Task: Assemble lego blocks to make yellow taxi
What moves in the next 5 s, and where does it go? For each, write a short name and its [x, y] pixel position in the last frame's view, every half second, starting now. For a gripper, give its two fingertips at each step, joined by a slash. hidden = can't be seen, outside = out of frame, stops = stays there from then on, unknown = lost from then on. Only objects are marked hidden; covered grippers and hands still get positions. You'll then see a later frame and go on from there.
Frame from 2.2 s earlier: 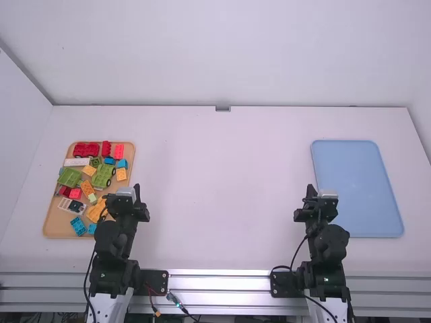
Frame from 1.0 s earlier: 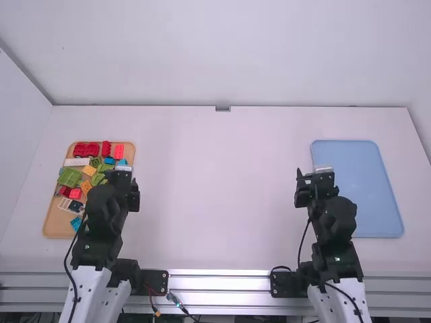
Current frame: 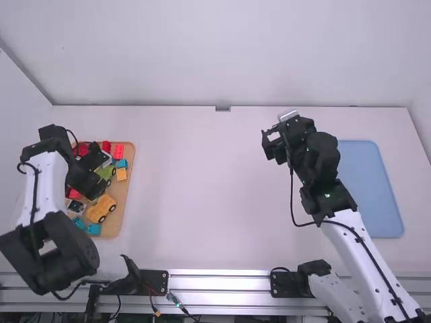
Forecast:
yellow lego car base: [102, 209] [102, 209] [102, 209] [102, 209] [102, 209] [102, 209] [101, 209] [101, 209] [100, 209] [107, 205] [139, 180]
robot's left gripper: [81, 178]/[102, 194] [85, 187]/[102, 202] [94, 193]/[111, 207] [96, 193]/[114, 206] [101, 197]/[118, 211] [100, 200]/[117, 212] [103, 201]/[115, 210] [102, 199]/[117, 211] [105, 199]/[116, 210] [102, 196]/[114, 204] [130, 163]/[139, 173]
robot's right gripper: [262, 131]/[292, 116] [251, 127]/[281, 108] stops

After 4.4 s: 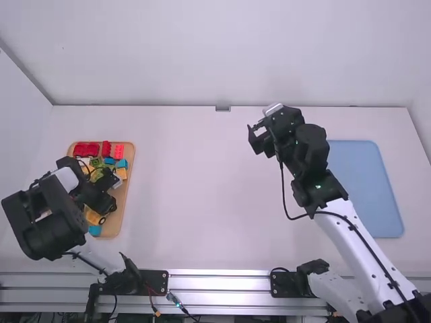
yellow lego car base: [100, 210] [133, 185] [176, 177] [211, 189] [213, 197] [214, 200] stops
robot's left gripper: [105, 200]/[116, 209] [118, 167]/[128, 176] [192, 168]/[194, 183] [223, 181]/[225, 197] [222, 189]/[224, 204] [222, 188]/[223, 212] [214, 171]/[217, 196] [127, 136]/[155, 140] [97, 160]/[123, 151] [107, 167]/[126, 160] [111, 169]/[127, 164]
robot's right gripper: [249, 126]/[279, 107] [249, 126]/[279, 107] [250, 125]/[281, 107] [274, 133]/[306, 122] [274, 140]/[307, 129] [277, 143]/[310, 133] [279, 142]/[312, 133] [278, 139]/[311, 129] [274, 136]/[308, 125] [269, 138]/[302, 125] [268, 138]/[302, 125]

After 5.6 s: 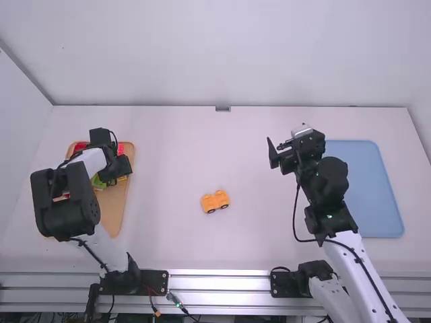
small yellow lego brick: [121, 174] hidden hidden hidden [127, 137] [187, 146] [200, 150] [202, 150] [205, 149] stops
robot's left gripper: [113, 175]/[128, 170] [115, 177]/[128, 172] [119, 177]/[127, 174] [119, 177]/[126, 175] [126, 140]/[134, 139] [186, 144]/[191, 151] [203, 149]/[204, 157] [205, 149]/[206, 157] [209, 150]/[210, 158] stops
robot's right gripper: [268, 138]/[301, 125] [268, 138]/[301, 125] [268, 138]/[301, 125] [262, 141]/[293, 125] [239, 138]/[264, 120] [227, 144]/[232, 121] [212, 159]/[210, 137] [208, 157]/[206, 139] [204, 156]/[202, 142] stops

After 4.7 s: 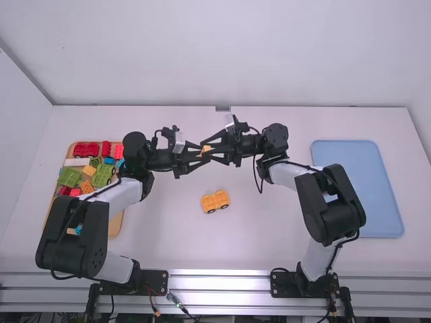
small yellow lego brick: [206, 151] [206, 150] [215, 137] [224, 133] [242, 161] [253, 186] [257, 194] [257, 196] [254, 195] stops
robot's left gripper: [209, 151]/[210, 159] [209, 150]/[210, 158] [207, 144]/[211, 169] [194, 143]/[205, 162] [174, 130]/[191, 146] [164, 127]/[182, 142] [165, 129]/[183, 144] [165, 132]/[183, 145] [166, 133]/[183, 147] [179, 146]/[191, 165] [208, 170]/[213, 197]
robot's right gripper: [203, 153]/[202, 144] [203, 153]/[202, 145] [207, 144]/[207, 136] [216, 125]/[219, 121] [235, 156]/[242, 153] [247, 183]/[255, 181] [247, 192]/[250, 186] [245, 195]/[247, 187] [238, 202]/[239, 178] [240, 191]/[242, 165] [254, 201]/[254, 175]

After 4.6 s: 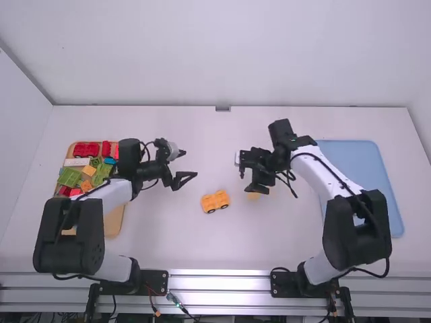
small yellow lego brick: [253, 194] [253, 194] [253, 194] [253, 194] [254, 194] [253, 194] [253, 193] [253, 192] [251, 190] [247, 187] [242, 183]
robot's left gripper: [187, 153]/[197, 173] [209, 171]/[214, 198] [212, 178]/[218, 201] [212, 183]/[218, 206] [209, 185]/[216, 208] [209, 183]/[217, 206] [209, 185]/[216, 209] [209, 186]/[216, 209] [212, 188]/[219, 212] [212, 190]/[218, 208] [214, 192]/[217, 207]
robot's right gripper: [246, 190]/[246, 164] [253, 202]/[253, 177] [252, 206]/[249, 185] [252, 201]/[250, 188] [253, 203]/[251, 185] [253, 206]/[250, 182] [251, 200]/[249, 188] [250, 198]/[249, 188] [250, 197]/[250, 190] [249, 196]/[247, 189] [243, 184]/[242, 177]

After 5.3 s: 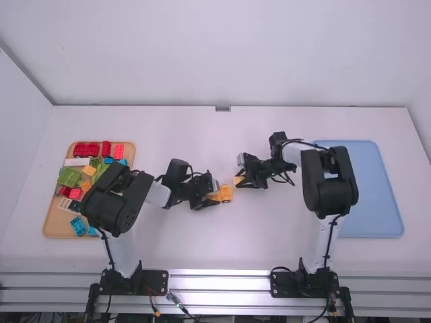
small yellow lego brick: [239, 181] [230, 176] [226, 184] [228, 188] stops
robot's left gripper: [216, 187]/[219, 202] [221, 181]/[222, 196] [222, 181]/[223, 196] [222, 183]/[223, 198] stops
robot's right gripper: [237, 185]/[236, 179] [228, 181]/[227, 173] [225, 188]/[225, 181] [226, 191]/[227, 184] [226, 193]/[226, 185] [226, 193]/[227, 186] [226, 196]/[227, 184] [226, 188]/[226, 177] [228, 188]/[228, 188] stops

